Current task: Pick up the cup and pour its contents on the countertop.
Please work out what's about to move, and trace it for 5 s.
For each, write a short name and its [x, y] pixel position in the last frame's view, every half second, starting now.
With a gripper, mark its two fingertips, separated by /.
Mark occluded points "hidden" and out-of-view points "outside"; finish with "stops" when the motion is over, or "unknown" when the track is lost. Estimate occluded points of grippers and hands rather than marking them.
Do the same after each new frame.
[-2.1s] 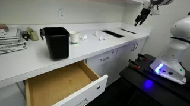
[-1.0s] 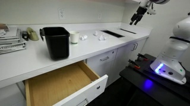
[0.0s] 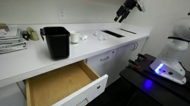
white paper cup: [75, 37] [75, 37] [75, 37] [75, 37] [75, 37] [75, 37] [75, 37] [75, 37] [74, 36] [75, 32] [77, 29]
gripper: [119, 22]/[115, 21] [111, 24]/[106, 21] [97, 23]/[90, 21] [94, 22]/[87, 20] [90, 26]/[82, 25] [84, 32]/[75, 32] [81, 34]/[74, 34] [78, 34]/[76, 34] [76, 34]/[76, 34] [78, 28]/[77, 28] [79, 25]/[79, 25]

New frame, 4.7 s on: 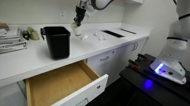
white paper cup: [77, 29] [78, 29] [78, 29] [77, 28] [76, 24] [77, 18] [78, 19] [78, 19] [78, 19] [78, 20] [77, 23]
pile of metal paper clips: hidden hidden hidden [77, 29] [75, 26] [78, 41] [79, 43] stops
gripper: [78, 25]/[78, 26] [79, 25]/[79, 25] [79, 26]/[78, 26] [77, 26]/[77, 26] [75, 20]/[75, 20] [76, 18]/[76, 18] [77, 20]/[77, 20] [79, 16]/[79, 16] [79, 14]/[79, 15] [78, 17]/[78, 18] [78, 21]/[78, 22]

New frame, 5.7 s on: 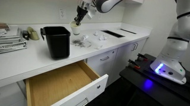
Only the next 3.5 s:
white paper cup: [75, 28] [73, 32] [68, 31] [66, 33] hidden hidden hidden hidden
gripper: [77, 25]/[77, 25] [75, 29]/[75, 29] [70, 28]/[70, 28] [67, 30]/[67, 30] [65, 33]/[65, 33] [66, 32]/[63, 33] [67, 26]/[59, 26] [69, 17]/[60, 17]

